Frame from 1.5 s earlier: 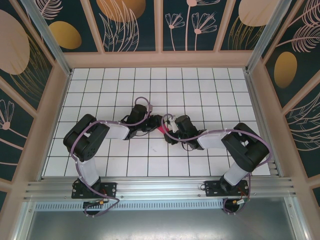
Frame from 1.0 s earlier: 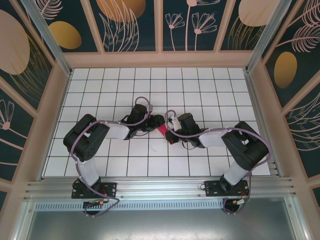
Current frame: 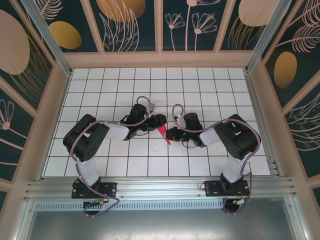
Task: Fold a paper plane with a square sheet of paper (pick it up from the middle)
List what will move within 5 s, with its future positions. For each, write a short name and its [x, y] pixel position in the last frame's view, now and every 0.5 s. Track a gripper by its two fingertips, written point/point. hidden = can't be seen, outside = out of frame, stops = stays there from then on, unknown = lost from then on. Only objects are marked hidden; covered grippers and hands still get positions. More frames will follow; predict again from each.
robot's right gripper: [164, 135]/[164, 135] [164, 135]/[164, 135] [165, 134]/[167, 134] [167, 135]/[170, 136] [170, 136]/[170, 136] [169, 131]/[171, 131] [165, 135]/[165, 135] [166, 136]/[166, 136] [167, 137]/[167, 137] stops

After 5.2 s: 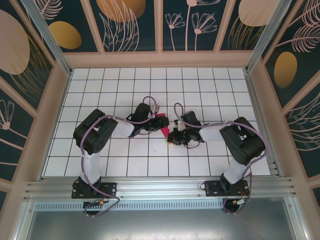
robot's left gripper: [166, 125]/[170, 123] [166, 125]/[169, 123] [166, 125]/[170, 123] [166, 125]/[170, 123] [166, 124]/[170, 123] [166, 122]/[170, 121] [165, 120]/[170, 118] [161, 115]/[166, 113] [162, 113]/[166, 112] [157, 106]/[161, 105] [151, 108]/[155, 107]

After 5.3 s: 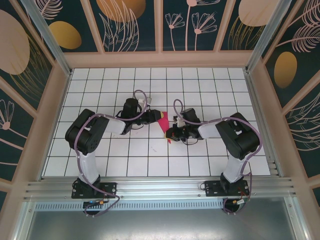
robot's left gripper: [160, 116]/[163, 115] [161, 115]/[163, 114] [155, 107]/[157, 105] [147, 110]/[151, 108] [149, 125]/[154, 122] [150, 124]/[155, 121] [145, 118]/[150, 115] [134, 118]/[140, 114] [132, 119]/[138, 115] stops
robot's right gripper: [166, 137]/[166, 137] [166, 137]/[166, 137] [166, 137]/[166, 137] [173, 120]/[177, 121] [171, 126]/[175, 128] [164, 128]/[168, 129] [159, 129]/[160, 129] [168, 123]/[168, 122] [168, 125]/[171, 125] stops

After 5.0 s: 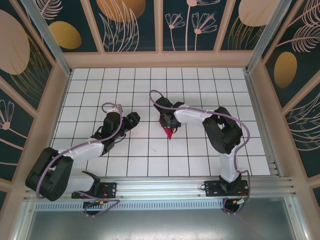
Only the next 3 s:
robot's left gripper: [131, 119]/[138, 115] [127, 118]/[135, 114] [103, 113]/[120, 107] [82, 116]/[99, 111] [83, 111]/[101, 107] stops
robot's right gripper: [168, 124]/[171, 124] [167, 114]/[174, 114] [207, 90]/[227, 96] [222, 111]/[239, 116] [215, 110]/[232, 112] stops

